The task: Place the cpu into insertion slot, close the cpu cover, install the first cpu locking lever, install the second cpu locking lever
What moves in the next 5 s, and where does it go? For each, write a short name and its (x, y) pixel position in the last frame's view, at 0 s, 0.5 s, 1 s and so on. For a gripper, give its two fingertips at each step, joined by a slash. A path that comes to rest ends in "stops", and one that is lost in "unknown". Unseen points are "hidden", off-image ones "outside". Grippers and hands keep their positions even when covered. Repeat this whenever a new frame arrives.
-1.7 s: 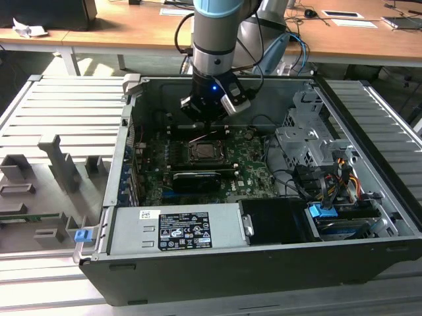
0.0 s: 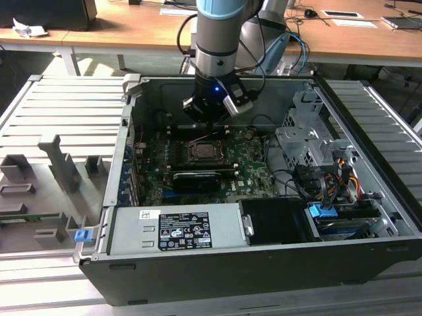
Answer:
gripper: (208, 134)/(208, 134) (209, 135)/(208, 135) (210, 136)/(210, 136) (210, 138)/(210, 138) (210, 140)/(210, 140) (211, 141)/(210, 141) (211, 140)/(210, 140) (211, 142)/(211, 142) (211, 143)/(211, 143) (211, 142)/(211, 142) (211, 139)/(211, 139)

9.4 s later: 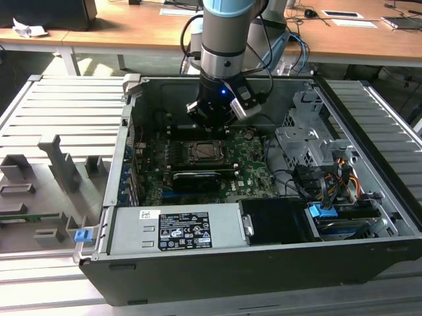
gripper: (213, 140)/(212, 140) (213, 143)/(213, 144) (213, 146)/(213, 146) (214, 145)/(213, 145) (214, 147)/(214, 147) (214, 150)/(214, 150) (214, 151)/(214, 151) (215, 155)/(215, 155) (215, 157)/(215, 157) (210, 158)/(210, 158) (201, 159)/(201, 159)

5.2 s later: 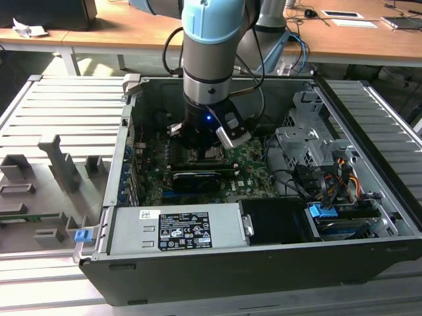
gripper: (201, 160)/(201, 160) (200, 162)/(200, 162) (196, 161)/(195, 161) (193, 159)/(192, 160) (192, 159)/(192, 159) (193, 161)/(192, 161) (192, 162)/(192, 162) (192, 162)/(191, 162) (191, 163)/(190, 163) stops

